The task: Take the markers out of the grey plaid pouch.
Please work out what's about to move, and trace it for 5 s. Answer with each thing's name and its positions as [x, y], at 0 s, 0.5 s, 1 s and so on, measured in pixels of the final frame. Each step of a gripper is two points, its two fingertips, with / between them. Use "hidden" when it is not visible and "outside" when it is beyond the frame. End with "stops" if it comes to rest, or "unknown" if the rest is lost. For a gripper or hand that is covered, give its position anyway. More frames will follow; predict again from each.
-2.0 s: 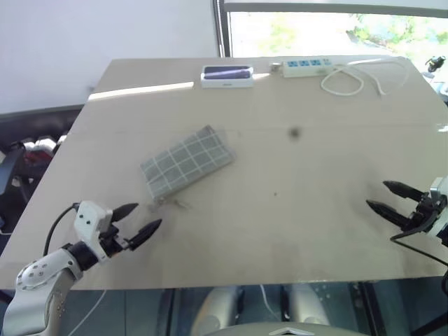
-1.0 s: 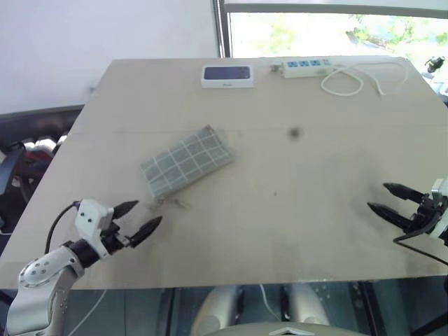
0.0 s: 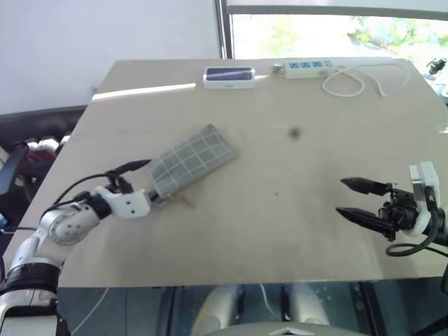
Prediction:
grey plaid pouch: [191, 161] [202, 153] [201, 152] [200, 149] [217, 150] [243, 153] [262, 155] [274, 152] [286, 148] [290, 150] [295, 150]
left gripper: [151, 160]/[172, 188] [192, 155]/[201, 184] [195, 162]/[203, 184] [196, 165]/[198, 174] [213, 167]/[212, 174] [236, 171]/[235, 178] [251, 171]/[249, 178] [252, 163]/[252, 169] [253, 155]/[255, 160] [257, 160]/[259, 165] [260, 162]/[262, 167]
right gripper: [340, 181]/[335, 209] [316, 180]/[309, 209] [312, 177]/[305, 206] [311, 176]/[303, 205] [296, 176]/[289, 201] [277, 179]/[272, 198] [272, 182]/[269, 188] [310, 165]/[299, 174] [348, 149]/[329, 160] [320, 151]/[309, 161] [304, 150]/[300, 155]

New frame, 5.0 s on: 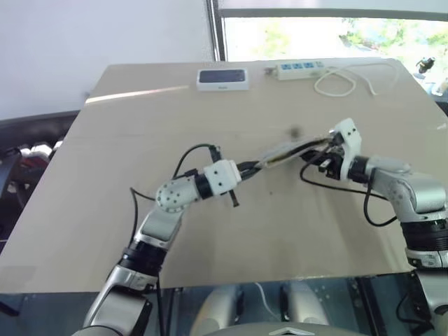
grey plaid pouch: [295, 150] [293, 154] [291, 155] [296, 167] [292, 171] [294, 174] [301, 183] [295, 173] [294, 169] stops
green highlighter: hidden hidden hidden hidden hidden hidden [307, 186] [344, 147] [362, 173] [365, 177] hidden
left gripper: [260, 162]/[262, 167] [259, 162]/[261, 167] [261, 163]/[263, 168] [272, 167]/[273, 173] [274, 168]/[275, 175] [273, 167]/[274, 174] [266, 168]/[269, 171] [258, 167]/[260, 170] [258, 167]/[261, 170] [262, 165]/[264, 169] [268, 166]/[270, 170]
right gripper: [304, 150]/[300, 155] [306, 154]/[303, 158] [295, 155]/[293, 159] [281, 165]/[278, 171] [276, 167]/[275, 177] [283, 170]/[281, 175] [302, 177]/[301, 185] [340, 134]/[327, 144] [357, 164]/[350, 168] [323, 167]/[321, 171] [299, 166]/[299, 173]

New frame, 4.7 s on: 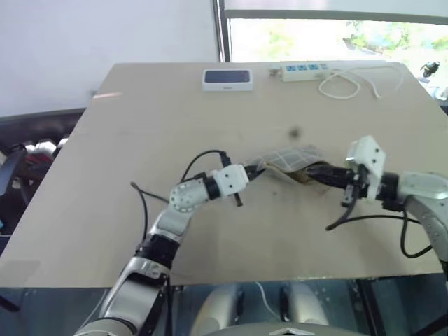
grey plaid pouch: [293, 166] [295, 167] [297, 168] [295, 166] [292, 162] [293, 159] [294, 157] [295, 154] [295, 156] [295, 159] [290, 162]
left gripper: [264, 165]/[266, 169] [271, 167]/[273, 171] [279, 168]/[280, 174] [281, 170]/[281, 176] [278, 167]/[278, 173] [275, 165]/[277, 170] [275, 164]/[276, 169] [274, 163]/[275, 168] [272, 166]/[273, 171] [273, 166]/[275, 172] [274, 163]/[276, 169]
right gripper: [305, 168]/[304, 173] [296, 165]/[295, 173] [287, 162]/[286, 173] [282, 160]/[281, 171] [282, 161]/[282, 168] [285, 164]/[284, 168] [289, 161]/[288, 166] [293, 159]/[292, 164] [301, 156]/[298, 163] [296, 159]/[293, 167] [283, 160]/[283, 171]

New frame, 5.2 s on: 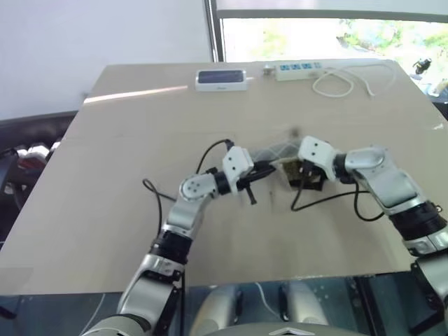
grey plaid pouch: [286, 162] [280, 156] [276, 156] [274, 157] [277, 157] [280, 153] [285, 153] [293, 159] [297, 166] [290, 166] [290, 161]
left gripper: [274, 162]/[277, 168] [274, 164]/[276, 170] [273, 173]/[273, 180] [273, 178]/[273, 184] [269, 173]/[268, 180] [262, 162]/[263, 168] [261, 162]/[264, 168] [261, 166]/[264, 171] [264, 168]/[266, 174] [266, 168]/[268, 175] [268, 164]/[270, 171]
right gripper: [279, 158]/[279, 172] [271, 155]/[273, 168] [267, 156]/[268, 166] [264, 159]/[265, 166] [267, 161]/[268, 167] [284, 163]/[283, 168] [293, 158]/[291, 163] [292, 159]/[291, 167] [286, 165]/[288, 176] [277, 165]/[280, 177] [281, 159]/[282, 171]

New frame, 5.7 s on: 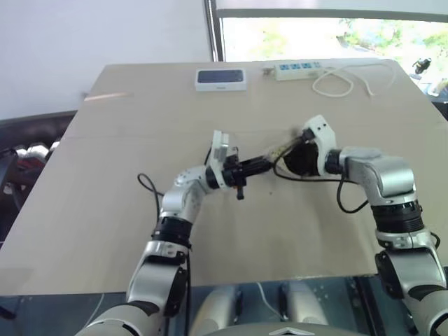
grey plaid pouch: [291, 153] [288, 153] [286, 153] [283, 155] [281, 156] [281, 157] [281, 156] [281, 155] [273, 158] [263, 160] [253, 162]
black marker with red cap: hidden hidden hidden hidden hidden hidden hidden [304, 177] [320, 177] [330, 170] [340, 162]
left gripper: [270, 158]/[273, 165] [270, 160]/[273, 167] [270, 162]/[273, 169] [269, 163]/[272, 170] [265, 165]/[268, 172] [261, 166]/[264, 173] [258, 165]/[261, 172] [255, 164]/[258, 170] [244, 161]/[249, 174] [230, 158]/[239, 178] [216, 155]/[228, 183]
right gripper: [287, 150]/[284, 162] [280, 152]/[279, 165] [277, 153]/[277, 164] [279, 156]/[279, 163] [285, 159]/[284, 165] [293, 164]/[292, 169] [303, 171]/[300, 177] [312, 178]/[309, 185] [331, 179]/[322, 187] [346, 171]/[329, 182] [360, 163]/[335, 177]

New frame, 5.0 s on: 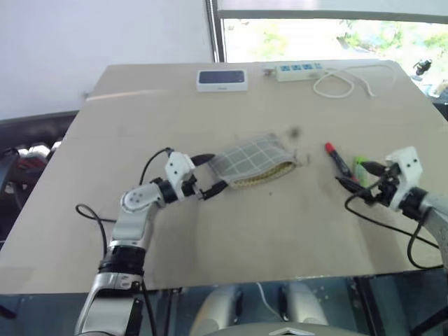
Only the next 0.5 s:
left gripper: [216, 155]/[228, 183] [188, 196]/[205, 220]
right gripper: [360, 163]/[335, 177] [374, 202]/[358, 225]

